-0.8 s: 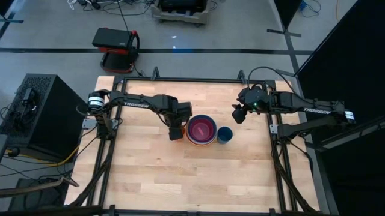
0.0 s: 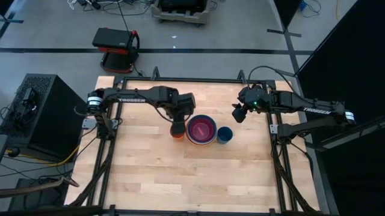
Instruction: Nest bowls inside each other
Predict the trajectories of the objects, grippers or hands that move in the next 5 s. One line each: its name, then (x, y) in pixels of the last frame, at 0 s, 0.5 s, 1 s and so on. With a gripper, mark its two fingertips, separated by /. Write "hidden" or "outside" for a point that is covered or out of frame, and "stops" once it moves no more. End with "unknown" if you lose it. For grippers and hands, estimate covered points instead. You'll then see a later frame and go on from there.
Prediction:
robot's left gripper: (181, 118)/(182, 123) (183, 107)/(184, 109) (175, 93)/(175, 93) (162, 90)/(162, 90) (152, 93)/(152, 93) (154, 99)/(154, 99) (154, 104)/(154, 104) (156, 109)/(156, 109) (157, 114)/(157, 114) (157, 118)/(157, 118) (158, 119)/(158, 119)
robot's right gripper: (233, 105)/(237, 99) (231, 101)/(233, 98) (242, 90)/(242, 90) (254, 91)/(254, 91) (247, 103)/(247, 103) (247, 105)/(247, 105) (247, 104)/(247, 104) (245, 111)/(245, 111) (243, 117)/(243, 117) (239, 120)/(239, 120) (238, 123)/(238, 123)

